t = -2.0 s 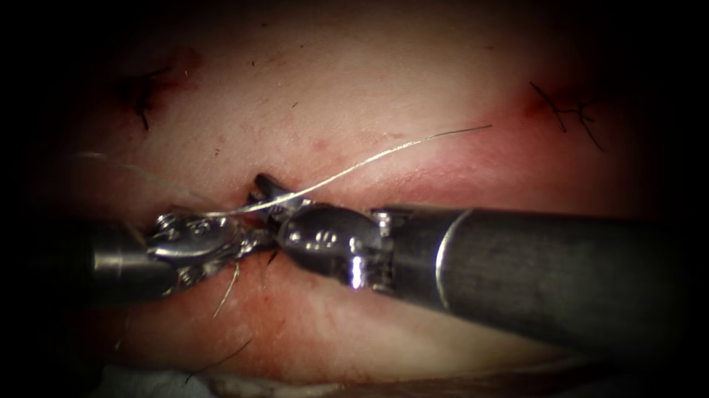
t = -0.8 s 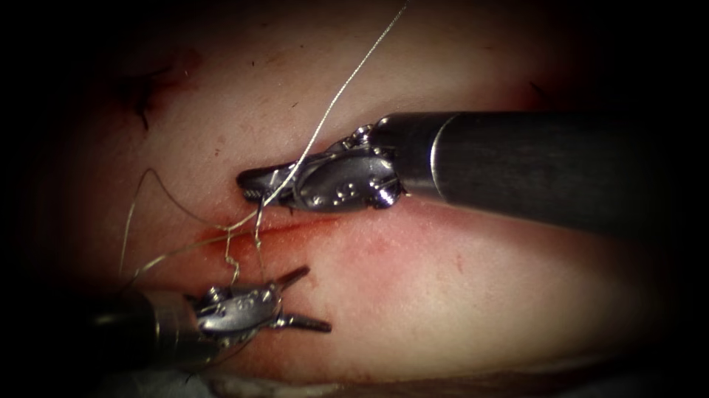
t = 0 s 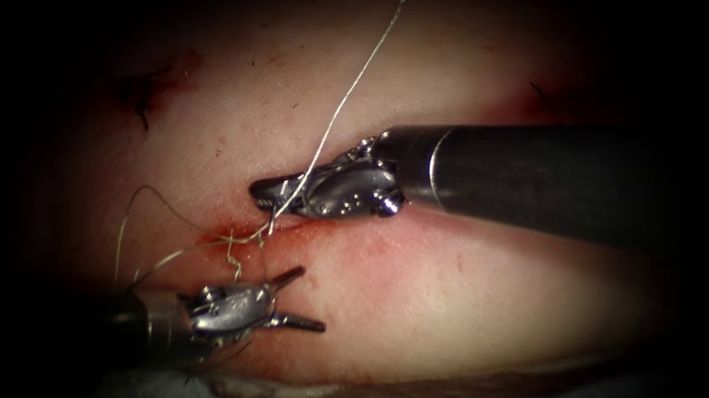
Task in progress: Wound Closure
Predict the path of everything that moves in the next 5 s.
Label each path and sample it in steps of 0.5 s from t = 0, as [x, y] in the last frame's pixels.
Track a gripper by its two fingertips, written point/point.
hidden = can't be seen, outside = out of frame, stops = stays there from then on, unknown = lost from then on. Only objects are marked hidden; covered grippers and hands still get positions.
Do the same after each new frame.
curved suture needle: [274, 207] [304, 252] [299, 277] [290, 280] [294, 273] [299, 265] [305, 259] [326, 255] [314, 250] [312, 229] [311, 207]
thin suture thread: [244, 201] [253, 238] [248, 265] [244, 265] [244, 262] [244, 258] [246, 256] [259, 248] [257, 241] [251, 218] [244, 194]
left gripper: [304, 269]/[325, 327] [302, 262]/[322, 308] [301, 268]/[322, 308] [301, 268]/[322, 308] [299, 266]/[320, 307] [297, 264]/[318, 307] [296, 263]/[317, 306] [301, 258]/[318, 305] [310, 256]/[327, 303] [309, 255]/[326, 299] [308, 254]/[325, 296]
right gripper: [251, 188]/[258, 203] [275, 239]/[280, 250] [267, 273]/[272, 282] [259, 278]/[263, 290] [263, 268]/[267, 279] [268, 259]/[271, 268] [277, 253]/[280, 261] [301, 250]/[306, 259] [288, 228]/[294, 241] [283, 206]/[288, 221] [278, 184]/[282, 201]

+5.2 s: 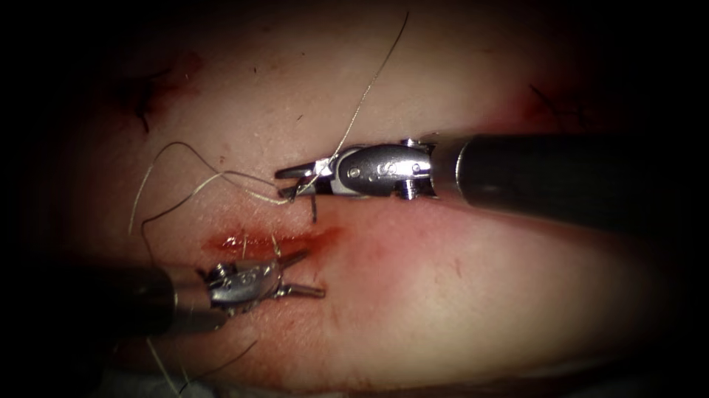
curved suture needle: [310, 199] [310, 197] [310, 196] [311, 218] [312, 241] [315, 244] [313, 239] [309, 244] [309, 245] [309, 244] [304, 245]
thin suture thread: [241, 185] [236, 180] [231, 175] [230, 174] [230, 177] [232, 184] [238, 176] [242, 172] [247, 173] [248, 176] [242, 176]
left gripper: [308, 253]/[325, 294] [307, 254]/[324, 294] [307, 254]/[324, 294] [304, 254]/[320, 293] [301, 254]/[317, 292] [303, 252]/[317, 292] [301, 252]/[314, 296] [299, 244]/[308, 295] [301, 243]/[307, 281] [320, 253]/[324, 288] [317, 283]/[319, 293]
right gripper: [276, 175]/[279, 193] [277, 166]/[278, 184] [279, 158]/[277, 175] [281, 179]/[278, 194] [282, 204]/[279, 217] [292, 209]/[288, 226] [337, 182]/[334, 216] [370, 193]/[370, 226] [366, 202]/[364, 235] [362, 205]/[360, 238] [363, 215]/[361, 248]

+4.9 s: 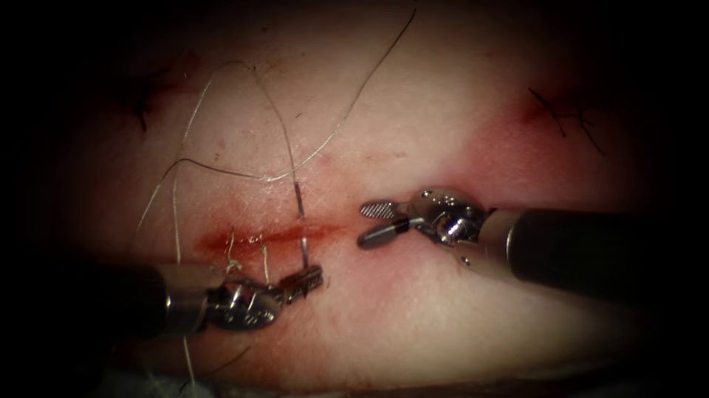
curved suture needle: [304, 235] [304, 283] [240, 188] [276, 222] [312, 255] [315, 258] [319, 260] [322, 262] [324, 265] [323, 252] [315, 219]
thin suture thread: [237, 171] [260, 193] [266, 111] [302, 121] [338, 130] [341, 133] [340, 135] [340, 133] [340, 131] [334, 133] [316, 141]
left gripper: [319, 270]/[321, 280] [307, 334]/[311, 346] [243, 256]/[249, 272] [280, 283]/[285, 297] [317, 310]/[321, 323] [320, 312]/[325, 325] [322, 314]/[327, 327] [306, 289]/[309, 300] [290, 264]/[292, 273] [285, 244]/[285, 251] [294, 229]/[294, 234]
right gripper: [360, 210]/[358, 242] [374, 233]/[373, 270] [379, 280]/[380, 322] [356, 259]/[353, 299] [332, 238]/[327, 276] [302, 237]/[294, 272] [294, 247]/[289, 262] [296, 237]/[293, 252] [298, 228]/[298, 242] [296, 210]/[298, 226] [286, 185]/[289, 204]

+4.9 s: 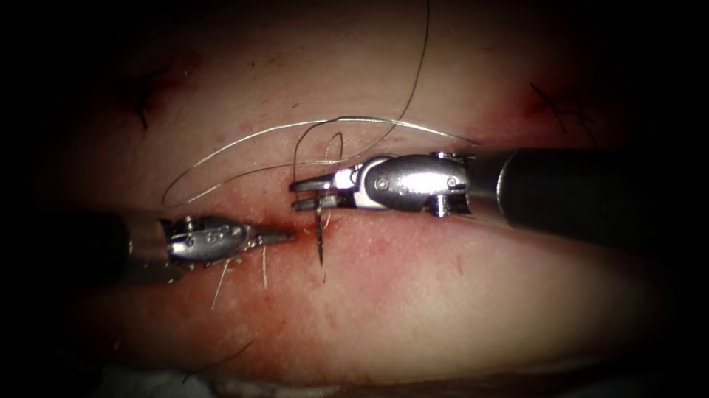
curved suture needle: [319, 223] [300, 201] [304, 199] [311, 218] [315, 202] [309, 199] [303, 196] [301, 199] [306, 199] [310, 202] [305, 193]
thin suture thread: [321, 138] [294, 151] [295, 158] [299, 175] [304, 180] [293, 165] [283, 150] [280, 146] [284, 168] [295, 190] [290, 177]
left gripper: [294, 233]/[294, 239] [298, 211]/[298, 217] [297, 196]/[297, 202] [295, 199]/[295, 206] [287, 213]/[287, 221] [296, 235]/[296, 243] [305, 258]/[305, 264] [317, 274]/[317, 281] [309, 273]/[309, 280] stops
right gripper: [290, 187]/[292, 206] [270, 179]/[274, 196] [274, 178]/[276, 192] [279, 207]/[281, 220] [289, 180]/[290, 197] [281, 176]/[281, 192] [272, 171]/[272, 188] [269, 165]/[269, 181] [273, 159]/[270, 175] [280, 165]/[278, 179] [276, 151]/[274, 167]

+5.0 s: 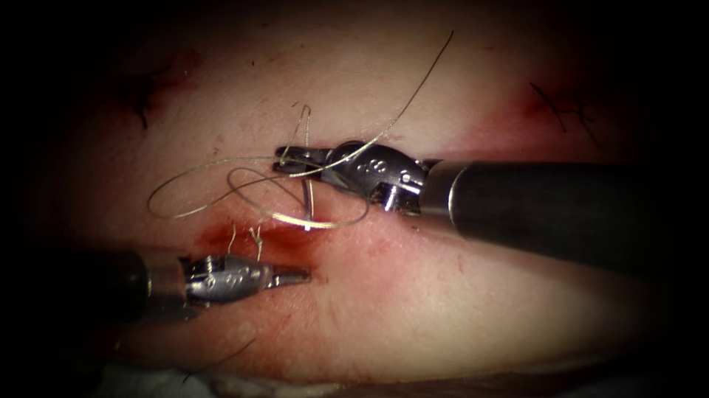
curved suture needle: [305, 193] [305, 188] [300, 180] [297, 209] [295, 215] [302, 217] [304, 219] [305, 226] [312, 270] [310, 259] [306, 238]
thin suture thread: [290, 177] [290, 168] [279, 146] [286, 205] [284, 211] [288, 213] [288, 211] [284, 210] [301, 265] [297, 267] [297, 276]
left gripper: [310, 273]/[310, 280] [311, 271]/[311, 279] [308, 272]/[308, 279] [306, 271]/[306, 277] [306, 271]/[306, 279] [306, 273]/[306, 280] [308, 276]/[308, 283] [300, 277]/[300, 284] [304, 266]/[304, 273] [304, 265]/[304, 281] [304, 261]/[302, 296]
right gripper: [276, 151]/[274, 167] [275, 143]/[273, 158] [267, 135]/[264, 153] [258, 169]/[255, 187] [259, 176]/[256, 194] [269, 172]/[264, 187] [273, 169]/[266, 184] [273, 179]/[266, 193] [284, 231]/[278, 243] [312, 208]/[305, 229] [379, 157]/[364, 195]

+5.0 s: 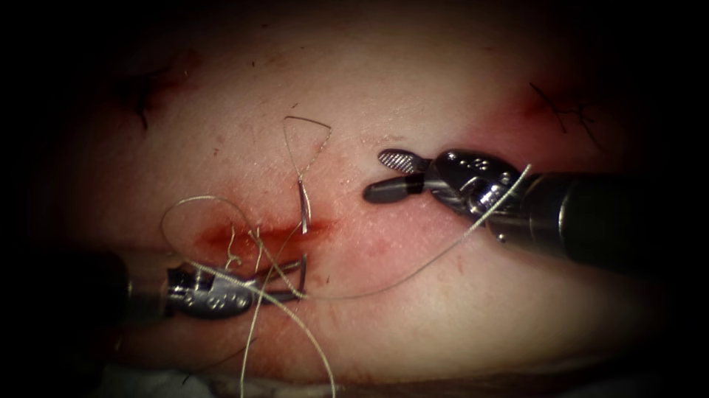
curved suture needle: [306, 238] [303, 238] [296, 255] [284, 296] [250, 247] [241, 254] [222, 270] [207, 269] [209, 269] [204, 265] [165, 238]
thin suture thread: [297, 276] [303, 278] [307, 280] [290, 266] [270, 228] [247, 249] [222, 272] [209, 272] [223, 280] [241, 289] [229, 285]
left gripper: [304, 261]/[302, 296] [309, 257]/[315, 291] [314, 280]/[317, 295] [295, 336]/[298, 355] [258, 298]/[262, 321] [247, 307]/[251, 327] [228, 319]/[232, 337] [213, 316]/[217, 335] [214, 316]/[219, 334] [208, 310]/[213, 327] [170, 282]/[175, 300]
right gripper: [379, 157]/[364, 195] [383, 196]/[370, 234] [392, 220]/[379, 260] [396, 249]/[385, 291] [378, 273]/[373, 321] [349, 279]/[355, 329] [323, 259]/[336, 308] [287, 252]/[294, 277] outside outside [392, 239]/[394, 293]

